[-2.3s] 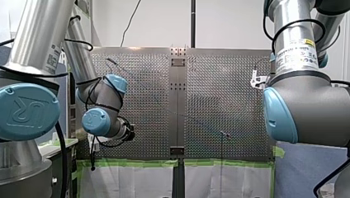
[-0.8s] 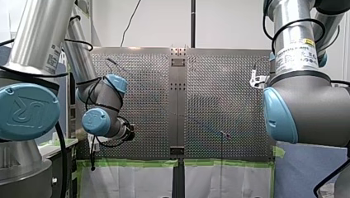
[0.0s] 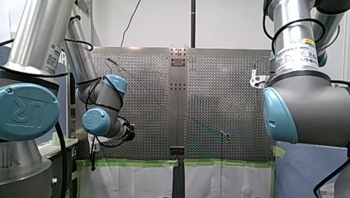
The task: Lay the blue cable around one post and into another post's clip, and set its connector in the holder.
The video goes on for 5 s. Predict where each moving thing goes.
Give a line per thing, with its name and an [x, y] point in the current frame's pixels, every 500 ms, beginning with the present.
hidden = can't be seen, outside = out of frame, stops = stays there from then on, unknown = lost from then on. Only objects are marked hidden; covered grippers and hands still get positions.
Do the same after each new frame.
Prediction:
robot's left gripper: [132, 134] [132, 134] [132, 134] [132, 134] [132, 134] [132, 134] [132, 134] [132, 134] [130, 127] [136, 114] [136, 111]
robot's right gripper: [264, 83] [264, 83] [264, 84] [264, 84] [265, 84] [270, 84] [277, 84] [261, 73] [247, 79] [232, 86] [219, 95]

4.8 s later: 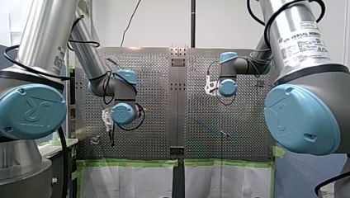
robot's left gripper: [137, 111] [136, 111] [134, 113] [133, 113] [130, 113] [133, 110] stops
robot's right gripper: [225, 89] [208, 101] [195, 102] [184, 106] [197, 111] [190, 112] stops

